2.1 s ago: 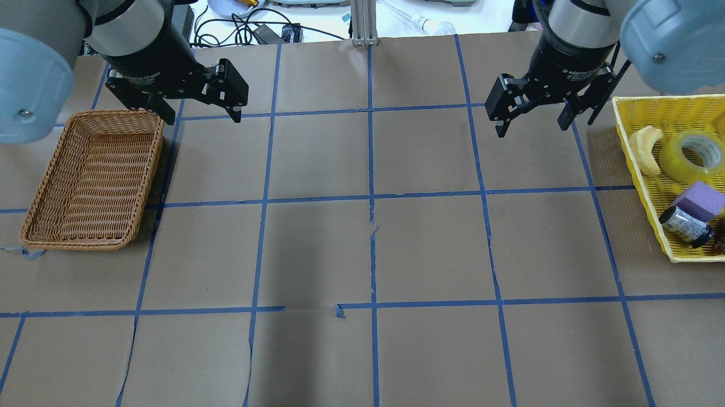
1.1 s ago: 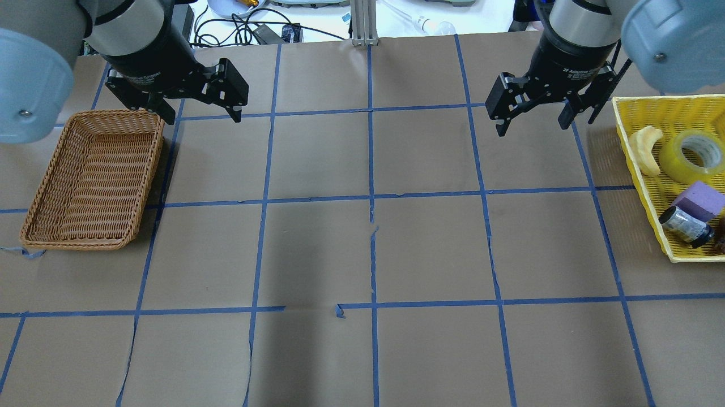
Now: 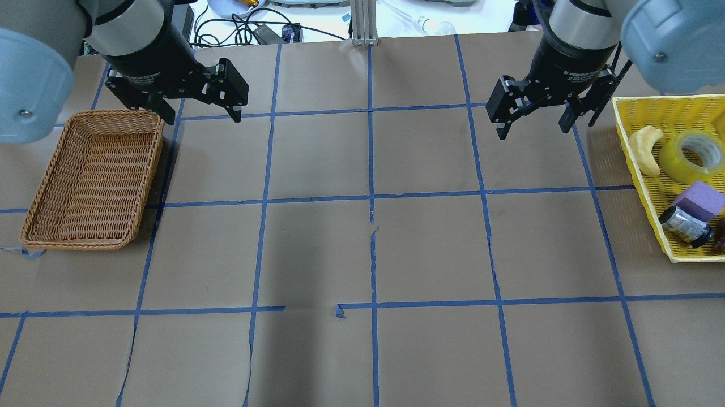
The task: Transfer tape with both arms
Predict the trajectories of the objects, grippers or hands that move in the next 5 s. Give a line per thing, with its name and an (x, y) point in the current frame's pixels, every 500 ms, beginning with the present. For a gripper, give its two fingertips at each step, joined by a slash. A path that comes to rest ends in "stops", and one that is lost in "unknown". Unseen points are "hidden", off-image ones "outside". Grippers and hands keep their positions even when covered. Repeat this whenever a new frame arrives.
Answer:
yellow tape roll: (692, 157) (692, 157) (692, 157) (692, 157) (692, 157) (692, 157) (692, 157) (692, 157) (692, 157) (692, 157) (681, 142)
robot's right gripper: (502, 135)/(560, 129) (502, 136)/(559, 130) (501, 136)/(558, 130) (501, 136)/(558, 131) (504, 138)/(561, 133) (585, 121)/(638, 117) (671, 129)/(714, 119) (670, 149)/(709, 139) (659, 162)/(697, 154) (662, 167)/(695, 162) (687, 158)/(696, 156)

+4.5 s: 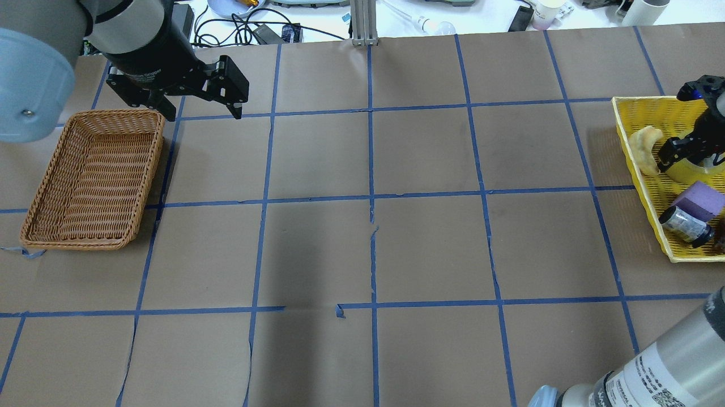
yellow tape roll: (692, 157) (681, 141) (669, 124) (561, 126) (417, 141) (378, 157) (372, 173) (368, 185) stops
robot's left gripper: (177, 116)/(237, 113) (174, 117)/(235, 114) (174, 117)/(235, 114) (173, 116)/(234, 114) (173, 117)/(234, 114) (173, 117)/(234, 114) (173, 117)/(234, 115) (173, 115)/(233, 112) (201, 133)/(256, 122) (289, 185)/(323, 161) (342, 203)/(369, 173)
robot's right gripper: (663, 167)/(694, 162) (687, 157)/(697, 155) (663, 121)/(673, 118) (515, 115)/(526, 114) (378, 134)/(388, 134) (336, 153)/(345, 153) (343, 169)/(352, 170) (342, 165)/(362, 169) (397, 115)/(443, 121) (495, 112)/(552, 113) (503, 119)/(561, 119)

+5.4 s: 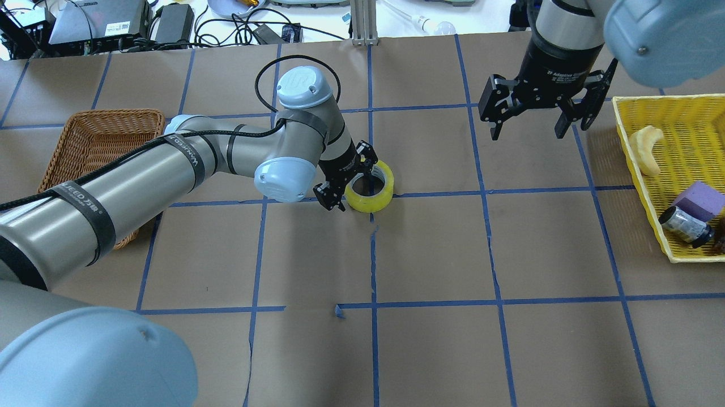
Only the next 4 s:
yellow tape roll: (368, 185) (350, 174) (301, 163) (178, 153) (108, 170) (108, 179) stops
robot's left gripper: (342, 206)/(368, 179) (348, 193)/(356, 186) (284, 159)/(293, 157) (152, 140)/(160, 142) (82, 157)/(89, 160) (71, 163)/(88, 170) (92, 133)/(130, 144) (144, 118)/(202, 117) (182, 123)/(242, 122)

